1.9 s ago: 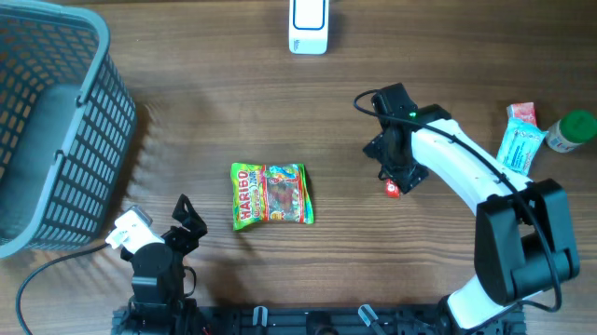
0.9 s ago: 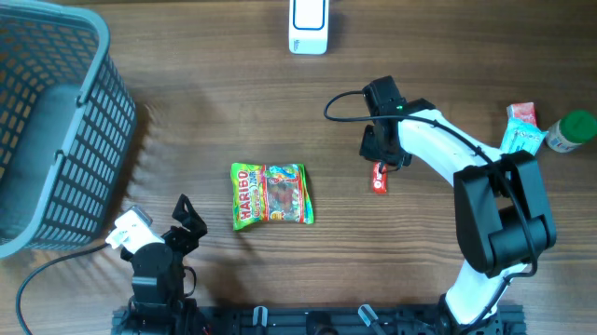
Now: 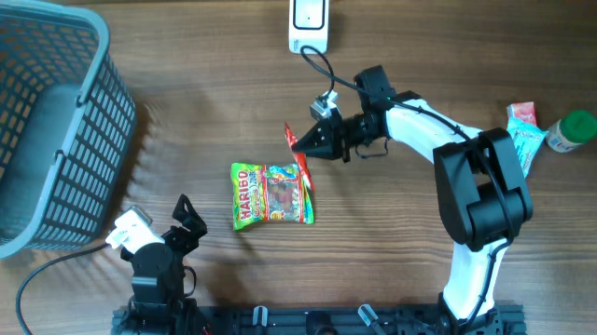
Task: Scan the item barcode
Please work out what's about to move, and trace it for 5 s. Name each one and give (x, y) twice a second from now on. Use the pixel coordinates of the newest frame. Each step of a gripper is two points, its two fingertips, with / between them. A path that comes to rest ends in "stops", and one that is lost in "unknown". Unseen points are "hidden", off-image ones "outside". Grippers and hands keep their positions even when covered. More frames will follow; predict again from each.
red stick sachet: (298, 156) (293, 149) (293, 150) (296, 149) (298, 149) hidden hidden hidden hidden (281, 174) (249, 163)
green Haribo candy bag: (271, 195) (271, 195) (271, 195) (271, 195) (270, 200) (266, 211) (262, 223) stops
robot's right gripper: (294, 150)/(294, 151) (291, 141)/(291, 142) (289, 129)/(312, 147) (304, 129)/(336, 134) (306, 136)/(344, 120) (292, 163)/(325, 139) (287, 178)/(318, 150) (302, 162)/(324, 143) (306, 161)/(306, 160) (281, 190)/(281, 190) (255, 172)/(255, 172)

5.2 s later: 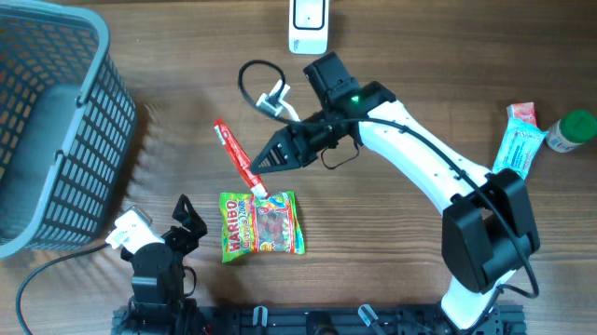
red stick sachet: (240, 158) (242, 155) (251, 131) (271, 82) (287, 55) (299, 39) (309, 40) (357, 58) (458, 74) (505, 98) (505, 98)
robot's right gripper: (252, 170)/(252, 170) (254, 166)/(254, 166) (256, 145)/(257, 145) (268, 89)/(269, 89) (287, 36)/(287, 36) (299, 37)/(299, 37) (304, 47)/(305, 47) (354, 67)/(354, 67) (471, 77)/(471, 77) (486, 88)/(522, 112) (382, 95)/(426, 100)

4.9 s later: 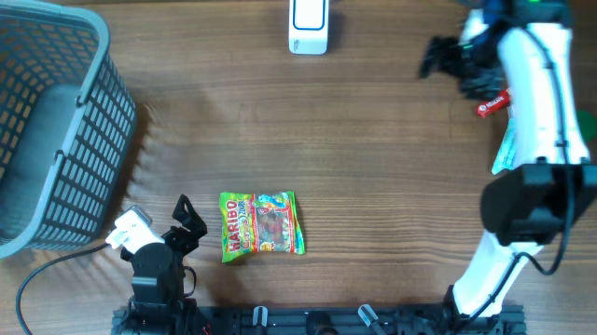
green Haribo candy bag: (261, 225) (261, 225) (261, 226) (261, 226) (258, 231) (261, 231) (276, 213) (278, 199) (275, 182) (284, 152) (299, 102)
robot's right gripper: (413, 78)/(457, 94) (296, 161)/(319, 139) (252, 226)/(264, 197) (258, 211)/(276, 180) (265, 226)/(278, 199) (278, 227)/(279, 226) (307, 211)/(308, 211) (295, 197)/(296, 198) (294, 183)/(295, 185) (299, 157)/(300, 159) (324, 110)/(324, 112)

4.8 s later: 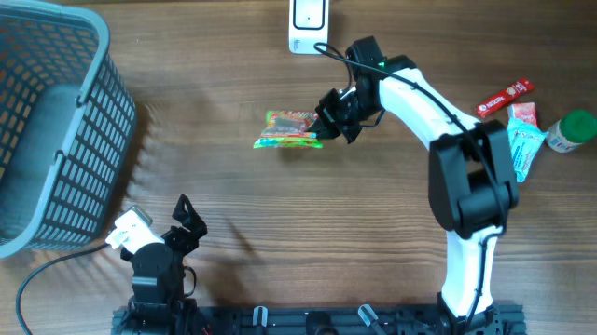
green Haribo candy bag: (289, 130) (313, 58) (331, 1) (349, 3) (336, 6) (377, 31) (432, 61) (487, 91) (495, 98) stops
robot's right gripper: (310, 132)/(311, 133) (331, 68)/(332, 70) outside (342, 4)/(342, 5) (329, 19)/(330, 20) (350, 4)/(351, 5) (461, 45)/(462, 46) (478, 84)/(500, 108) (487, 13)/(524, 48) (510, 85)/(556, 115) (510, 194)/(559, 224)

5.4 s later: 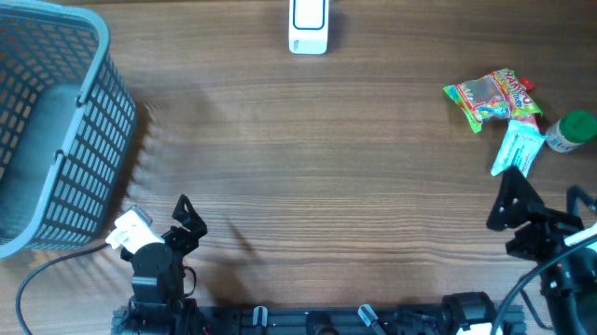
robot's left gripper: (146, 223)/(183, 198) (146, 223)/(183, 198) (146, 223)/(183, 198) (146, 223)/(183, 198) (146, 223)/(183, 198) (146, 223)/(183, 198) (143, 193)/(181, 174) (166, 177)/(214, 177) stops
robot's right gripper: (511, 162)/(573, 180) (466, 162)/(525, 158) (441, 163)/(491, 161) (440, 167)/(488, 170) stops

